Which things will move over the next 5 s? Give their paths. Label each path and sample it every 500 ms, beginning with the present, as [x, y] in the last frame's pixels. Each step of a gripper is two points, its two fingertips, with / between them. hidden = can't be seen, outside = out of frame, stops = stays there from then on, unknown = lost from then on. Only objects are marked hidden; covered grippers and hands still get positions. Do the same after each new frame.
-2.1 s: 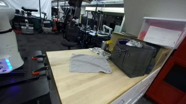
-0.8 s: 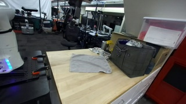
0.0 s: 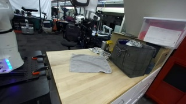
gripper: [87, 41]/[82, 38] [87, 51]/[84, 46] [85, 57]/[84, 51] [86, 59]/[85, 53] [83, 61]/[83, 56] [80, 63]/[81, 57] [77, 65]/[78, 59] [74, 67]/[76, 61] [72, 68]/[75, 62] [68, 70]/[72, 64] [67, 70]/[71, 65]

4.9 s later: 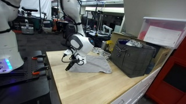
grey towel: [90, 64] [90, 64] [90, 64] [89, 64] [87, 65] [86, 66] [84, 67] [88, 64] [91, 60] [92, 60] [92, 60]
gripper: [67, 70]/[71, 65] [69, 71]/[73, 66] [71, 69]/[73, 68] [75, 67]/[75, 67] [75, 64]/[75, 64] [63, 66]/[63, 66] [62, 65]/[62, 65] [82, 49]/[82, 49] [93, 43]/[93, 43] [96, 44]/[96, 44] [96, 44]/[96, 44]

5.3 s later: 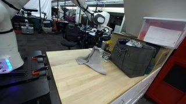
gripper: [96, 46]/[96, 45] [98, 48]/[97, 47] [95, 54]/[94, 50] [87, 58]/[87, 53] [81, 62]/[81, 56] [79, 62]/[79, 56] [79, 62]/[79, 57] [79, 63]/[79, 59] [79, 62]/[79, 61] [80, 63]/[80, 62] [82, 65]/[81, 61]

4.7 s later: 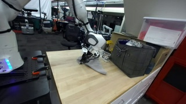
gripper: [81, 64]/[81, 62] [81, 65]/[81, 61] [80, 64]/[80, 63] [82, 59]/[82, 59] [88, 50]/[87, 50] [89, 45]/[87, 44] [90, 44]/[86, 43] [90, 51]/[86, 49] [88, 54]/[85, 52] [84, 57]/[83, 56] [84, 53]/[84, 53]

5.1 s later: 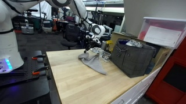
gripper: [85, 53]/[85, 53] [84, 50]/[84, 50] [81, 47]/[81, 47] [80, 44]/[79, 44] [87, 44]/[85, 41] [97, 46]/[94, 41] [103, 54]/[99, 49] [105, 60]/[101, 54] [104, 64]/[100, 58] [105, 72]/[101, 65] [106, 76]/[101, 69]

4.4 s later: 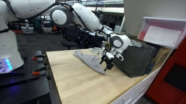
gripper: [105, 71]/[100, 64] [106, 75]/[102, 68] [102, 76]/[99, 71] [100, 70]/[100, 69] [100, 69]/[100, 68] [94, 64]/[93, 58] [99, 63]/[96, 55] [105, 70]/[101, 63] [106, 74]/[103, 67] [106, 73]/[104, 69] [105, 72]/[105, 72]

